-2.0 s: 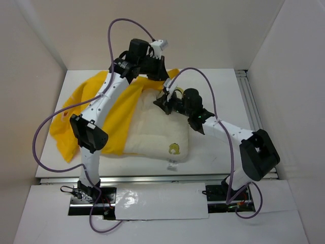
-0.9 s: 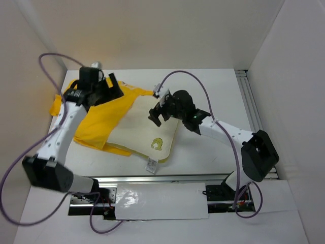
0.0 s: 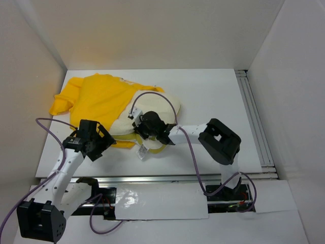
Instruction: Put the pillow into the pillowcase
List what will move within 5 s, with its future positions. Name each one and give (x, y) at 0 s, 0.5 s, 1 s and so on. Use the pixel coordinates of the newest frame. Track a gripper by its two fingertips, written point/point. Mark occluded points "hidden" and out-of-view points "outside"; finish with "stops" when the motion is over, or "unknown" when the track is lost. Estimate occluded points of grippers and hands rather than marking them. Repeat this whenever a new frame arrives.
cream pillow: (132, 113) (154, 108) (158, 109) (158, 108) (157, 105) (154, 103) (151, 102) (147, 102) (143, 103) (139, 112) (139, 117)
yellow pillowcase: (101, 106) (123, 97) (129, 97) (131, 97) (133, 95) (129, 94) (125, 93) (120, 97) (114, 103) (103, 118) (99, 128)
robot's left gripper: (102, 154)/(115, 143) (116, 148)/(130, 140) (123, 141)/(137, 135) (126, 131)/(134, 127) (134, 122)/(134, 122) (137, 121)/(137, 121) (110, 120)/(126, 115) (126, 106)/(126, 106) (146, 120)/(146, 120) (152, 140)/(162, 145) (146, 117)/(161, 118)
robot's right gripper: (137, 130)/(137, 130) (162, 128)/(162, 127) (162, 129)/(162, 129) (161, 127)/(162, 127) (161, 121)/(161, 121) (154, 104)/(155, 104) (156, 102)/(157, 102) (155, 101)/(156, 100) (145, 96)/(145, 95) (140, 110)/(151, 104) (154, 119)/(169, 110)

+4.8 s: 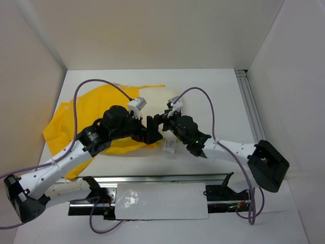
cream pillow: (138, 116) (139, 118) (139, 118) (139, 118) (139, 118) (139, 118) (139, 117) (142, 114) (151, 117) (157, 129) (155, 131)
yellow pillowcase: (99, 127) (100, 128) (100, 128) (100, 128) (100, 128) (100, 128) (99, 128) (112, 118) (128, 118) (125, 136) (123, 136)
robot's left gripper: (150, 131)/(162, 136) (152, 111)/(168, 110) (161, 96)/(173, 94) (133, 82)/(146, 79) (129, 99)/(143, 100) (133, 100)/(133, 100) (135, 89)/(135, 89) (149, 80)/(149, 80) (178, 101)/(178, 101) (181, 100)/(181, 100) (163, 97)/(177, 100)
robot's right gripper: (149, 118)/(164, 110) (168, 116)/(184, 111) (171, 105)/(185, 103) (181, 95)/(196, 95) (179, 87)/(193, 88) (174, 89)/(188, 91) (164, 97)/(166, 97) (163, 92)/(163, 92) (168, 92)/(168, 92) (176, 102)/(183, 101) (193, 99)/(209, 103)

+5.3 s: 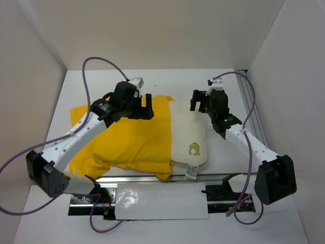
cream pillow: (155, 131) (155, 131) (156, 130) (154, 131) (151, 133) (151, 131) (145, 124) (139, 119) (140, 121) (138, 115) (135, 100)
yellow pillowcase: (123, 136) (123, 136) (123, 136) (121, 137) (119, 137) (122, 134) (118, 123) (114, 114) (116, 116) (117, 108) (123, 84)
robot's left gripper: (137, 113)/(153, 114) (149, 79)/(165, 81) (158, 97)/(172, 99) (164, 96)/(177, 99) (164, 101)/(164, 101) (159, 81)/(159, 81) (179, 73)/(179, 73) (184, 77)/(184, 77) (173, 74)/(173, 74) (175, 72)/(175, 72) (186, 78)/(186, 78)
robot's right gripper: (191, 100)/(208, 100) (175, 108)/(185, 97) (177, 110)/(178, 109) (172, 106)/(172, 106) (168, 106)/(168, 106) (171, 106)/(171, 106) (158, 103)/(158, 103) (142, 106)/(146, 97) (161, 109)/(177, 99) (171, 111)/(172, 111) (150, 109)/(150, 109)

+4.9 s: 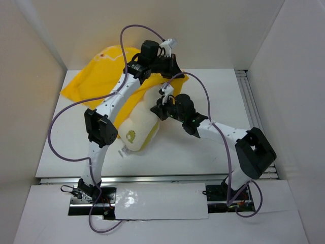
cream pillow: (135, 101) (139, 98) (139, 103) (139, 103) (139, 103) (141, 98) (144, 92) (145, 90) (145, 90) (146, 96) (147, 96)
yellow pillowcase: (122, 84) (129, 82) (131, 90) (131, 90) (131, 90) (131, 91) (133, 93) (135, 94) (136, 94) (138, 96) (134, 101)
robot's left gripper: (185, 76)/(185, 76) (185, 80)/(193, 83) (159, 88)/(172, 89) (107, 125)/(120, 116) (91, 141)/(102, 128) (100, 142)/(111, 131) (112, 128)/(124, 122) (114, 121)/(128, 117) (129, 109)/(129, 109) (137, 123)/(137, 123) (147, 135)/(147, 136)
robot's right gripper: (151, 109)/(151, 109) (152, 108)/(161, 101) (162, 126)/(174, 116) (158, 123)/(173, 114) (128, 143)/(139, 130) (138, 121)/(138, 121) (144, 94)/(144, 94) (145, 88)/(145, 88) (145, 89)/(145, 89) (139, 100)/(139, 100) (143, 100)/(146, 99)

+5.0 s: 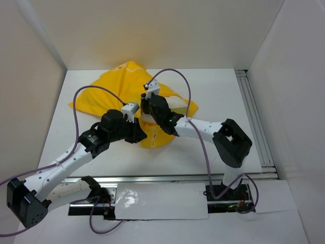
cream pillow: (147, 96) (149, 101) (151, 103) (151, 102) (150, 101) (147, 100) (141, 100) (137, 102) (138, 103) stops
yellow pillowcase: (134, 101) (138, 103) (139, 103) (138, 103) (134, 102) (133, 102) (129, 104) (125, 104) (126, 105) stops
robot's left gripper: (147, 136)/(147, 136) (148, 137)/(160, 141) (163, 99)/(177, 102) (164, 96)/(176, 101) (168, 95)/(168, 95) (168, 88)/(168, 88) (171, 85)/(171, 85) (167, 93)/(167, 93) (162, 98)/(178, 104) (157, 112)/(168, 118) (161, 105)/(161, 105)
robot's right gripper: (143, 100)/(147, 99) (164, 114)/(179, 110) (189, 116)/(204, 117) (194, 102)/(206, 108) (182, 100)/(193, 105) (175, 97)/(175, 97) (161, 90)/(161, 90) (158, 97)/(161, 95) (181, 108)/(194, 111) (191, 115)/(205, 118) (185, 120)/(197, 121)

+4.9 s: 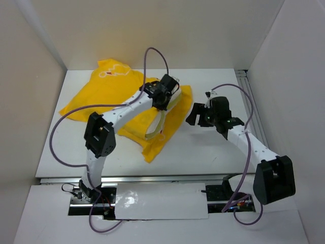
cream pillow: (139, 103) (144, 101) (145, 101) (144, 102) (144, 101) (142, 101) (129, 101) (128, 99) (130, 99) stops
yellow pillowcase: (128, 105) (133, 107) (133, 108) (132, 109) (132, 108) (131, 108) (127, 112) stops
robot's left gripper: (161, 107)/(161, 107) (161, 93)/(161, 93) (162, 95)/(162, 95) (160, 98)/(160, 98) (159, 95)/(159, 95) (157, 95)/(157, 95) (144, 105)/(144, 105) (147, 103)/(147, 103) (149, 102)/(149, 102) (151, 102)/(151, 102) (152, 103)/(152, 103)
robot's right gripper: (186, 120)/(198, 121) (171, 113)/(179, 113) (163, 110)/(171, 111) (161, 112)/(168, 114) (161, 111)/(169, 113) (164, 108)/(164, 108) (189, 107)/(189, 107) (179, 116)/(180, 116) (158, 112)/(167, 114) (154, 111)/(163, 113) (157, 113)/(165, 115)

